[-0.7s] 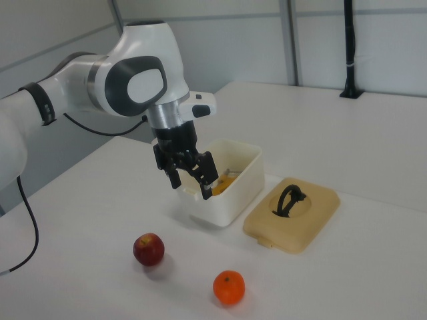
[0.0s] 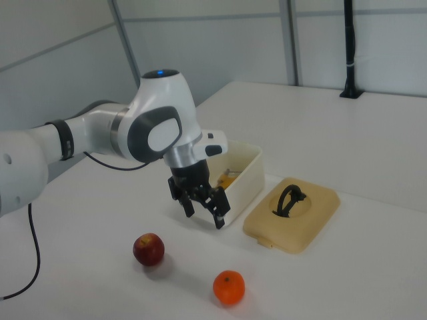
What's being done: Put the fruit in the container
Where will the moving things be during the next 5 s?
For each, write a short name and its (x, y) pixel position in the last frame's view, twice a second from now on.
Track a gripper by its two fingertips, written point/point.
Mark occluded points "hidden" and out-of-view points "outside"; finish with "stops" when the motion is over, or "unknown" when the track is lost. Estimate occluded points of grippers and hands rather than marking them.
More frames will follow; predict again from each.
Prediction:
orange: (229, 287) (229, 287) (229, 287) (225, 267) (219, 232) (213, 196) (213, 185) (217, 194) (220, 197) stops
red apple: (149, 249) (149, 249) (149, 249) (149, 249) (149, 249) (149, 249) (149, 249) (149, 249) (149, 249) (150, 242) (152, 228)
gripper: (220, 226)/(193, 215) (221, 246)/(194, 237) (236, 267)/(208, 256) (240, 292)/(215, 281) (233, 292)/(216, 282) (224, 226)/(209, 214) (195, 177)/(184, 164) (206, 186)/(199, 172) (196, 190)/(182, 178) (158, 222)/(141, 214) (158, 250)/(141, 244)

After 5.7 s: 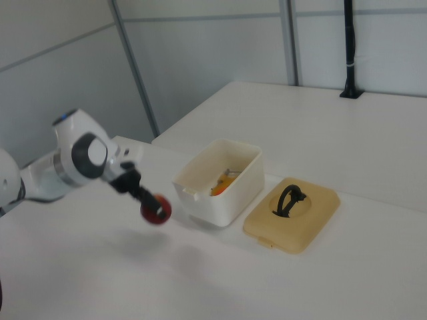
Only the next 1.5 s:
red apple: (155, 209) (188, 196) (204, 188) (199, 189)
gripper: (165, 213)/(152, 203) (198, 174)/(189, 158) (210, 173)/(201, 154) (203, 185)/(185, 173)

